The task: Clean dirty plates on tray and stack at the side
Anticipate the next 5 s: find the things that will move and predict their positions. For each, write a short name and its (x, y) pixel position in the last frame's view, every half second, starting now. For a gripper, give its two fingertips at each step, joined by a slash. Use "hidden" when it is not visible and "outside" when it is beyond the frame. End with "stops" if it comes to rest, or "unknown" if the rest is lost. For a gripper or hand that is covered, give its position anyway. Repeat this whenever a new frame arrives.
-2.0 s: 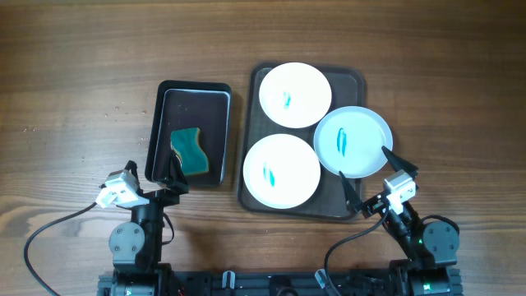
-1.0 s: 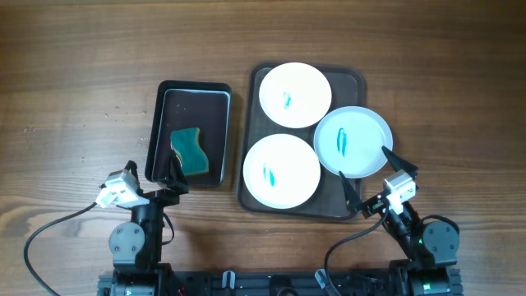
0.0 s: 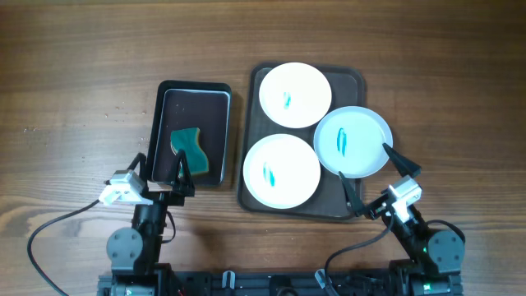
green and yellow sponge: (190, 151) (190, 151) (190, 152) (190, 153) (190, 154) (190, 157) (189, 163) (191, 159) (195, 155) stops
robot's left gripper: (143, 153)/(179, 150) (135, 138)/(175, 133) (160, 135)/(194, 120) (166, 167)/(189, 153) (188, 162)/(202, 158) (193, 161)/(194, 161) (174, 146)/(193, 140) (182, 151)/(184, 150) (179, 146)/(201, 141) (192, 154)/(202, 149) (187, 156)/(204, 148)
robot's right gripper: (340, 172)/(381, 145) (348, 162)/(390, 130) (336, 123)/(366, 116) (311, 157)/(331, 156) (307, 161)/(327, 161) (307, 160)/(327, 161) (307, 159)/(327, 160) (307, 159)/(327, 159) (307, 159)/(327, 159) (317, 163)/(342, 165) (313, 165)/(330, 167)

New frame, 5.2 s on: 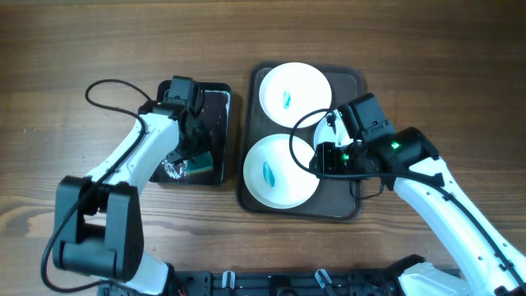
green and yellow sponge: (196, 155) (196, 156) (196, 155) (196, 156) (196, 157) (213, 147) (241, 147) (269, 164) (260, 166) stops
robot's left gripper: (185, 154)/(203, 147) (187, 153)/(203, 146) (191, 155)/(201, 151) (186, 150)/(204, 143) (195, 153)/(195, 153) (203, 133)/(204, 133) (242, 141)/(242, 141) (277, 164)/(277, 164) (252, 162)/(252, 162) (289, 159)/(289, 159) (283, 175)/(283, 175)
robot's right gripper: (311, 166)/(328, 167) (322, 174)/(340, 174) (316, 180)/(334, 182) (315, 178)/(333, 180) (315, 179)/(333, 183) (312, 175)/(320, 176) (313, 171)/(313, 171) stops

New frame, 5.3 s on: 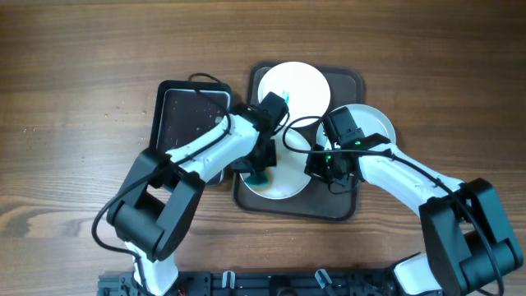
green and yellow sponge: (259, 169) (269, 160) (284, 163) (269, 165) (241, 152) (210, 151) (192, 162) stops
white plate: (275, 163) (279, 157) (282, 155) (279, 157) (277, 158) (279, 165) (267, 166) (229, 154) (207, 139) (201, 114) (202, 105)
white plate: (294, 94) (299, 88) stops
robot's left gripper: (253, 167)/(254, 167) (278, 152)/(278, 152) (300, 164)/(300, 164) (254, 168)/(254, 168) (251, 147)/(251, 147) (195, 142)/(195, 142) (168, 151)/(189, 140) (150, 135)/(173, 119) (144, 141)/(177, 119) (138, 146)/(172, 123) (87, 172)/(115, 133)
robot's right gripper: (311, 172)/(311, 172) (314, 172)/(314, 172) (314, 172)/(315, 172) (311, 173)/(312, 173) (311, 173)/(311, 173) (311, 171)/(311, 172) (312, 150)/(313, 150) (269, 139)/(269, 139) (242, 115)/(242, 115) (239, 100)/(240, 100) (237, 97)/(238, 97)

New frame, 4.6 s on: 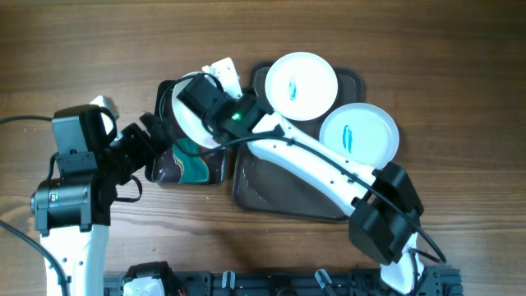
white plate: (200, 110) (202, 104) (205, 97) (205, 99) (205, 99) (205, 98) (205, 96) (248, 101) (329, 113) (409, 124) (439, 131)
robot's left gripper: (132, 149)/(166, 124) (84, 174)/(111, 134) stops
robot's right gripper: (240, 99)/(240, 99) (237, 97)/(237, 97) (230, 85)/(230, 84) (221, 87)/(221, 87) (224, 85)/(224, 85) (224, 85)/(224, 85) (223, 84)/(223, 84) (260, 87)/(261, 87) (422, 61)/(422, 61) (494, 127)/(495, 128) (461, 164)/(462, 164)

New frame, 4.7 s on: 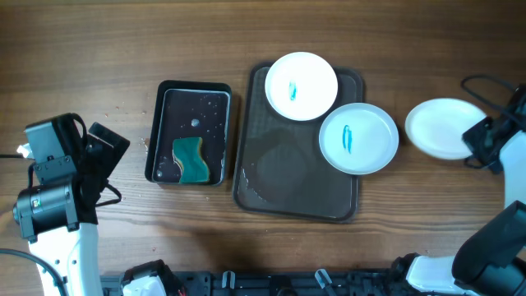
green and yellow sponge: (191, 160) (191, 160) (191, 160) (191, 160) (191, 160) (191, 160) (191, 160) (191, 160) (191, 162) (194, 156) (197, 152)
white plate: (446, 129) (433, 132) (420, 136) stops
pale blue plate: (359, 139) (359, 139) (359, 139) (359, 138) (360, 144) (339, 156) (312, 169) (296, 177) stops
robot's left gripper: (85, 177)/(112, 138) (85, 177)/(112, 138) (85, 177)/(112, 138) (85, 177)/(112, 138) (85, 177)/(112, 138) (85, 177)/(112, 138) (98, 167)/(123, 129) (162, 171)/(189, 155) (189, 181)/(204, 173) (199, 170)/(199, 170) (180, 146)/(202, 135)
robot's right gripper: (480, 150)/(480, 150) (444, 161)/(448, 164) (420, 134)/(435, 144) (392, 136)/(399, 139) (399, 155)/(399, 155) (339, 172)/(339, 172) (338, 176)/(349, 177) (339, 141)/(351, 141) (339, 143)/(351, 144) stops

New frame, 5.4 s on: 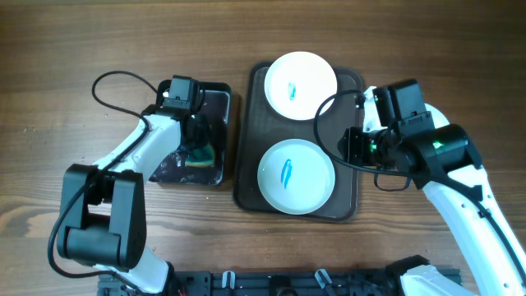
green and yellow sponge: (199, 149) (197, 153) (198, 153) (197, 158) (197, 155) (197, 143) (224, 142) (266, 156) (285, 164) (291, 167) (295, 169)
robot's left gripper: (193, 140)/(199, 139) (182, 151)/(203, 145) (199, 153)/(202, 152) (187, 154)/(205, 149) (195, 152)/(195, 152) (189, 153)/(189, 153) (225, 132)/(225, 132) (267, 145)/(267, 145) (291, 162)/(292, 162) (266, 163)/(266, 163) (309, 173)/(310, 173)
robot's right gripper: (340, 146)/(351, 147) (340, 146)/(351, 147) (341, 151)/(352, 151) (341, 158)/(351, 158) (340, 161)/(353, 162) (340, 162)/(348, 164) (333, 171)/(338, 172) (327, 176)/(327, 176) stops

